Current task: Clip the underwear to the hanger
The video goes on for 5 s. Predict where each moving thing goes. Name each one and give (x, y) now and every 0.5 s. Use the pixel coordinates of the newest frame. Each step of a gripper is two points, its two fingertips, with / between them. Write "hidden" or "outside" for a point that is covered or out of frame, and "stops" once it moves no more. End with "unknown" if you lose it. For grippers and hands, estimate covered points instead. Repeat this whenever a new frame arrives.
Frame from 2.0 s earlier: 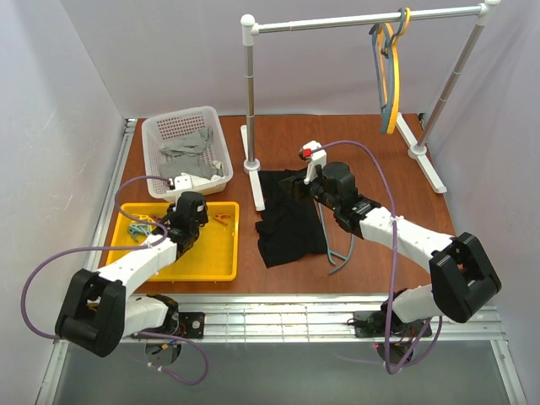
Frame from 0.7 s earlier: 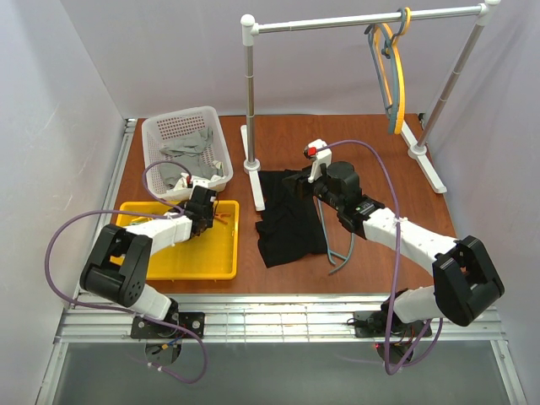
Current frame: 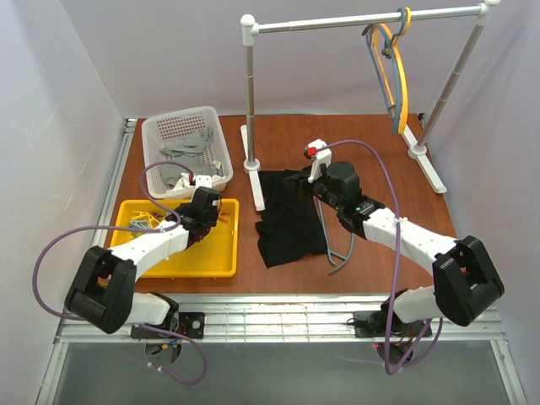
left gripper: (208, 218)/(214, 220) (211, 219)/(218, 221) (211, 221)/(218, 223) (202, 218)/(210, 219) (239, 213)/(243, 219) (242, 212)/(245, 219) (244, 210)/(247, 218) (247, 208)/(248, 218) (250, 206)/(250, 218) (252, 204)/(252, 217) (255, 203)/(254, 217)
right gripper: (283, 180)/(293, 193) (279, 184)/(289, 197) (279, 187)/(289, 200) (280, 186)/(290, 200) (289, 190)/(298, 203) (289, 193)/(297, 206) (289, 196)/(297, 208) (289, 199)/(296, 211) (289, 202)/(296, 213) (289, 205)/(296, 215) (289, 208)/(295, 218)

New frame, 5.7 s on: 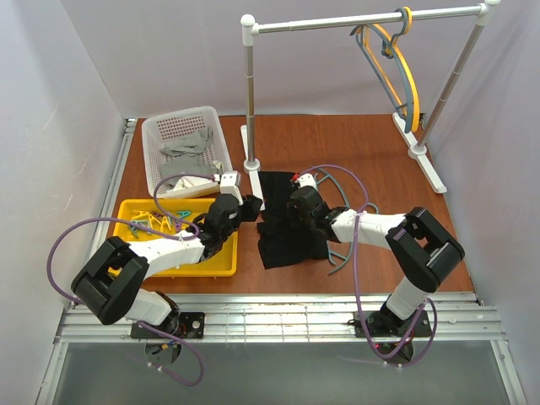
left gripper: (259, 200)/(256, 216) (259, 201)/(256, 217) (259, 202)/(256, 217) (259, 202)/(256, 217) (259, 202)/(255, 218) (259, 203)/(255, 218) (265, 207)/(260, 222) (273, 214)/(269, 228) (279, 218)/(275, 231) (287, 227)/(284, 238) (299, 239)/(296, 248)
right gripper: (289, 213)/(294, 221) (289, 216)/(294, 224) (289, 215)/(294, 223) (289, 214)/(294, 223) (292, 212)/(297, 221) (294, 210)/(300, 218) (305, 216)/(310, 224) (320, 226)/(325, 234) (326, 234)/(331, 240) stops

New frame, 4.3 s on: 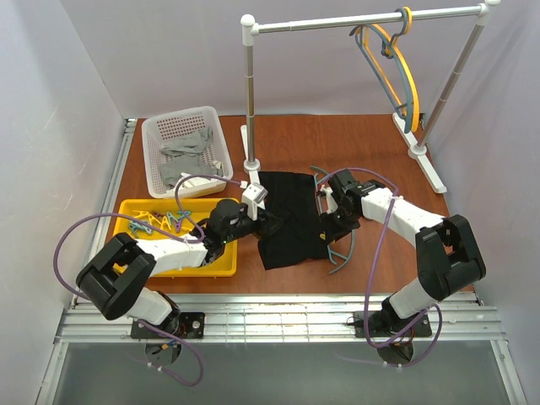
yellow clothespin: (326, 237) (326, 232) (328, 236) (328, 237) (327, 240) (325, 237) (324, 237) (321, 241) (315, 243) (310, 242) (310, 241)
left gripper: (282, 220)/(278, 232) (294, 235)/(291, 246) (305, 243)/(302, 252) (316, 240)/(314, 250) (321, 240)/(319, 249) (314, 241)/(312, 249) (305, 241)/(304, 247) (302, 241)/(302, 247) (300, 241)/(299, 246) (295, 240)/(295, 246) (291, 244)/(290, 249)
right gripper: (323, 235)/(328, 241) (324, 230)/(329, 236) (325, 233)/(330, 240) (326, 235)/(331, 241) (326, 237)/(331, 243) (324, 235)/(329, 242) (323, 235)/(328, 242) (321, 240)/(325, 246) (316, 242)/(320, 248) (311, 241)/(315, 247) (311, 240)/(315, 247)

